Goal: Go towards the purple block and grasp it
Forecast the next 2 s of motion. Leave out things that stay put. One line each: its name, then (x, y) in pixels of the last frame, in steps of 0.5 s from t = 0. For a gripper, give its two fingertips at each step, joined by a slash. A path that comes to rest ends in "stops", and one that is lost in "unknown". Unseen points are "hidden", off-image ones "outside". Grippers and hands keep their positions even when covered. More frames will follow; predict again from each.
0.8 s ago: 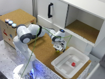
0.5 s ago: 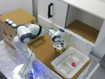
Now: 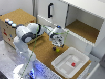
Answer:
gripper: (56, 45)/(56, 45) (56, 44)/(56, 44) (57, 45)/(53, 44) (57, 46)/(52, 44) (57, 47)/(53, 45)

